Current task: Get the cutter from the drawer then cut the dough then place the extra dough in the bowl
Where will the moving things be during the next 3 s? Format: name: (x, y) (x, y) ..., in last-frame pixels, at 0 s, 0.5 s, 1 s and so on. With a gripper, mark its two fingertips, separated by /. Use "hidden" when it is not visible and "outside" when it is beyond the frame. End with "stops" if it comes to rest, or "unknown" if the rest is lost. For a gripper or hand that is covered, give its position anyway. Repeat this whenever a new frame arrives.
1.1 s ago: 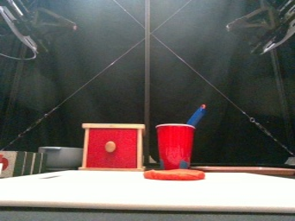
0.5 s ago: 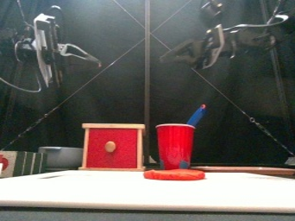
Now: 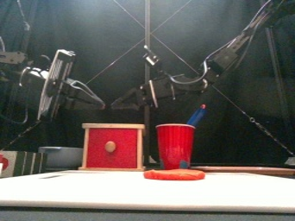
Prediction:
robot's left gripper: (98, 106)/(100, 100) (96, 134)/(109, 110) (98, 149)/(114, 126) (101, 156)/(118, 134) (103, 154)/(116, 139) (102, 157)/(116, 141) (100, 158)/(115, 140)
robot's right gripper: (115, 104)/(115, 104) (108, 123)/(108, 123) (108, 124)/(108, 124) (106, 123)/(106, 123) (106, 122)/(106, 122) (107, 123)/(107, 123) (107, 126)/(107, 126)

